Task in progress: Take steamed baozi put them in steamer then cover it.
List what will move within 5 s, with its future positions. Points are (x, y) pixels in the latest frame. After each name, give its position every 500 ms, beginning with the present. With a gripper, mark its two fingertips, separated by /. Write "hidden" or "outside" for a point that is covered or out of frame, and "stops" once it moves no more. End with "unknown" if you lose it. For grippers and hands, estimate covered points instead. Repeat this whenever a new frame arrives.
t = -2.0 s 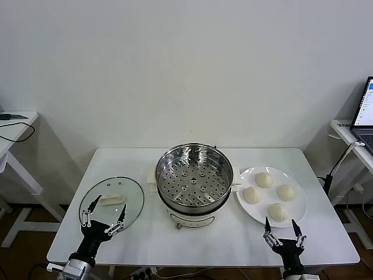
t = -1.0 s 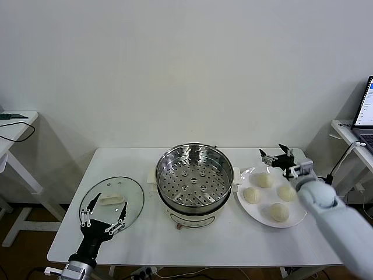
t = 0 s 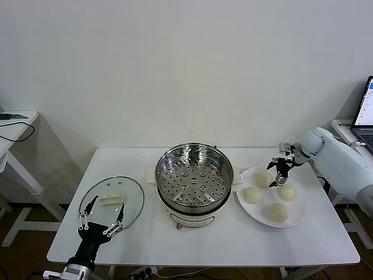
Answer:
white baozi: (264, 180) (264, 180) (263, 179) (261, 166) (231, 144) (205, 152) (193, 163) (191, 164) stops
robot's right gripper: (270, 170)/(273, 187) (267, 171)/(270, 188) (265, 172)/(268, 186) (260, 157)/(266, 170) (222, 134)/(236, 144) (196, 152)/(212, 157) (186, 162)/(203, 165) (190, 153)/(211, 160) (245, 149)/(257, 167) (256, 173)/(262, 192) (253, 185)/(258, 203)

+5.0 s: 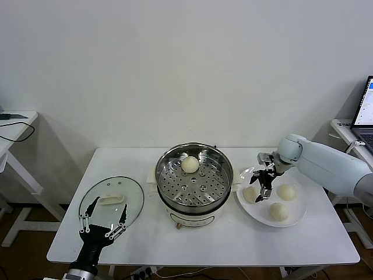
white baozi: (252, 195) (253, 190) (248, 182) (218, 164) (192, 165) (180, 177) (175, 182) stops
robot's right gripper: (253, 185)/(258, 203) (252, 188)/(256, 202) (253, 168)/(258, 182) (219, 147)/(226, 161) (188, 160)/(195, 175) (174, 172)/(181, 186) (171, 171)/(180, 189) (212, 155)/(223, 174) (268, 172)/(279, 192) (276, 195)/(287, 214) (275, 203)/(284, 221)

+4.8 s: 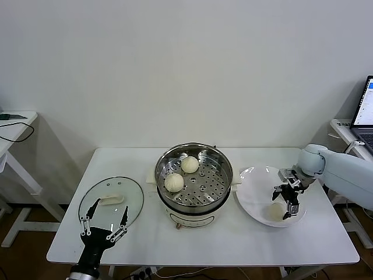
white baozi: (279, 212) (279, 207) (259, 197) (226, 184) (205, 182) (201, 192) (200, 194) stops
robot's right gripper: (275, 200)/(285, 220) (276, 204)/(284, 220) (258, 170)/(269, 183) (214, 159)/(231, 165) (195, 185)/(213, 183) (193, 197)/(211, 193) (193, 200)/(214, 194) (194, 178)/(218, 176) (246, 147)/(262, 164) (282, 168)/(291, 187) (289, 183)/(295, 201)

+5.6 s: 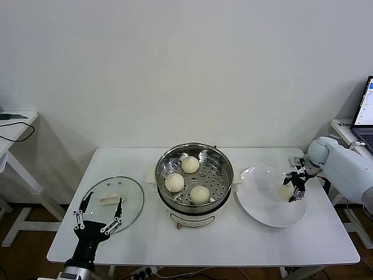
white baozi: (286, 192) (287, 185) (258, 157) (226, 157) (215, 167) (214, 175) stops
robot's left gripper: (90, 192)/(120, 198) (93, 192)/(123, 198) (94, 192)/(124, 198) (93, 191)/(123, 197) (92, 189)/(123, 196) (91, 189)/(121, 196) (91, 188)/(122, 195) (92, 184)/(123, 192) (94, 180)/(121, 190) (95, 185)/(113, 198) (102, 192)/(112, 204)
robot's right gripper: (287, 186)/(292, 202) (288, 182)/(293, 195) (259, 149)/(266, 163) (222, 150)/(231, 165) (213, 161)/(221, 175) (212, 168)/(221, 182) (210, 166)/(221, 183) (206, 139)/(214, 160) (231, 90)/(217, 109) (289, 116)/(265, 121) (305, 157)/(280, 156)

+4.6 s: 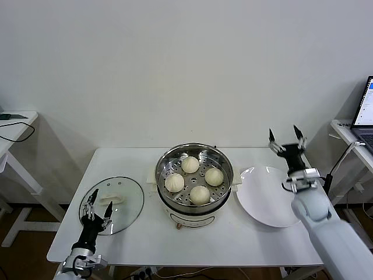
glass lid with white handle: (111, 205) (111, 205) (111, 205) (111, 205) (111, 205) (103, 199) (95, 165) (134, 160) (178, 164) (193, 171) (197, 173)
robot's left gripper: (97, 188)/(113, 200) (103, 191)/(112, 204) (107, 185)/(114, 197) (109, 181)/(114, 193) (111, 186)/(113, 190) (105, 183)/(106, 185) (87, 147)/(89, 148) (130, 127)/(131, 129) (174, 138)/(175, 141) (192, 144)/(193, 147) (198, 148)/(198, 150)
robot's right gripper: (296, 126)/(272, 129) (305, 161)/(281, 160) (304, 173)/(280, 172) (303, 178)/(279, 177) (302, 179)/(277, 177) (299, 181)/(275, 180) (300, 181)/(276, 180) (300, 182)/(275, 181) (299, 185)/(275, 184) (299, 187)/(275, 186) (298, 188)/(275, 186)

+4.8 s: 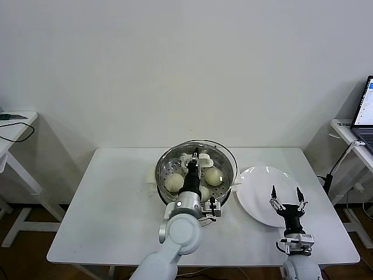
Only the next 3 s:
robot's left gripper: (197, 147)/(198, 149) (198, 149)/(199, 151) (198, 151)/(198, 153) (197, 151)/(196, 153) (196, 148)/(196, 157) (185, 149)/(188, 167) (147, 148)/(161, 165)

